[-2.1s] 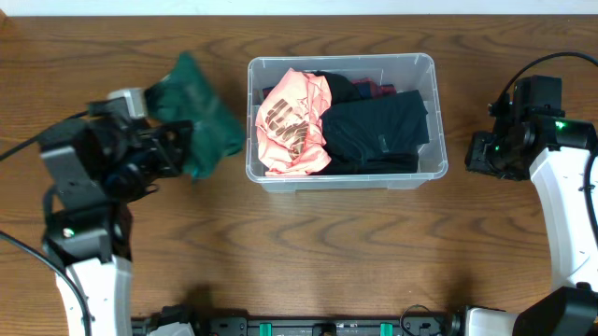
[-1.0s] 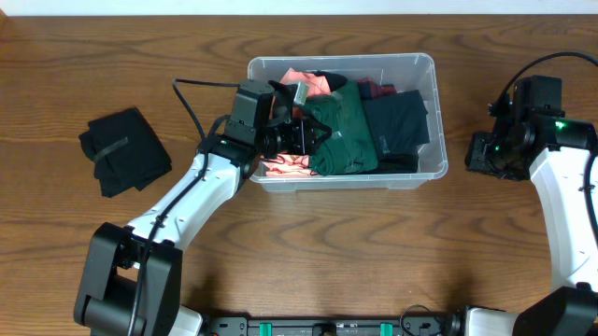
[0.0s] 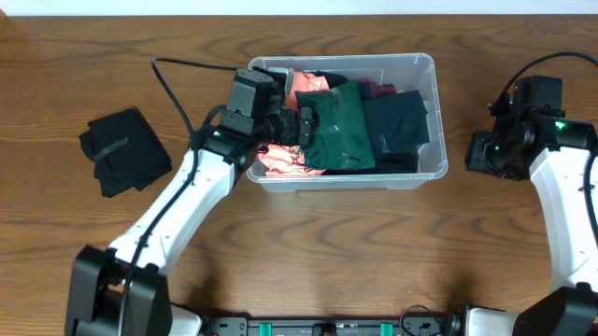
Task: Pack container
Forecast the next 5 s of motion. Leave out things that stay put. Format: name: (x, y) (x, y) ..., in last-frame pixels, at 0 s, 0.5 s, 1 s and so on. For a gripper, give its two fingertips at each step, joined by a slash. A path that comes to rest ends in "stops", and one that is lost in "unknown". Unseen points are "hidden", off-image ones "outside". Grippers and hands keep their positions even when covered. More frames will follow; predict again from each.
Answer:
folded black garment: (125, 151) (125, 151) (125, 151) (125, 151) (125, 151) (125, 151) (125, 151) (161, 129) (197, 107) (252, 90) (384, 99)
robot's left gripper: (276, 111)/(317, 117) (287, 88)/(332, 108) (300, 102)/(338, 124) (299, 100)/(337, 123) (141, 100)/(196, 99) (40, 152)/(79, 124) (80, 161)/(114, 140) (123, 152)/(139, 142) (135, 130)/(139, 127) (250, 84)/(256, 85) (367, 89)/(373, 90)
robot's right gripper: (468, 159)/(489, 164) (483, 166)/(483, 166) (517, 176)/(517, 176) (516, 177)/(516, 177) (515, 178)/(515, 178) (506, 172)/(523, 183) stops

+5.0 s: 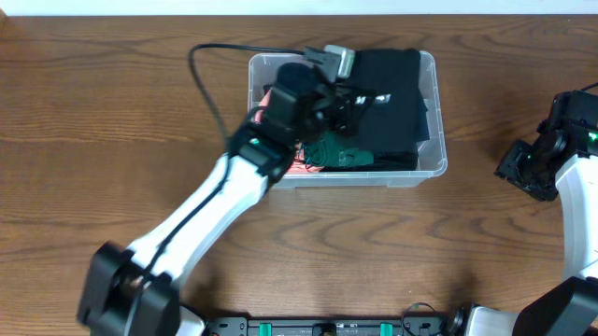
folded black garment: (384, 99) (389, 104) (391, 112) stops
robot's left gripper: (367, 89)/(373, 90) (374, 94)/(379, 94) (372, 105)/(391, 105) (338, 90)/(381, 102) (177, 111)/(227, 105) (139, 124)/(188, 111) (133, 142)/(189, 135) (120, 226)/(182, 222) (124, 234)/(185, 230) (136, 256)/(193, 251) (136, 257)/(193, 252)
robot's right gripper: (503, 172)/(524, 185) (502, 172)/(524, 185) (502, 172)/(524, 185) (502, 172)/(524, 185) (452, 142)/(484, 149) (437, 111)/(485, 115) (458, 138)/(513, 146) (460, 195)/(516, 202) (455, 210)/(510, 217) (450, 233)/(504, 241) (457, 228)/(512, 235)

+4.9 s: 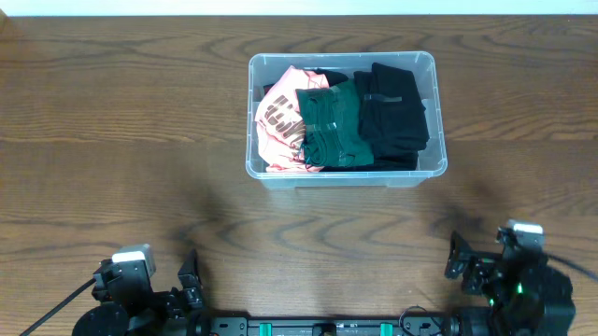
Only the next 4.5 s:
robot's left gripper: (136, 257)/(193, 252) (136, 258)/(193, 253) (137, 258)/(193, 253) (136, 258)/(193, 253) (136, 258)/(193, 253) (146, 213)/(200, 211) (154, 185)/(205, 185) (158, 190)/(209, 190) stops
robot's right gripper: (456, 234)/(511, 241) (451, 183)/(504, 186) (438, 187)/(490, 186) stops

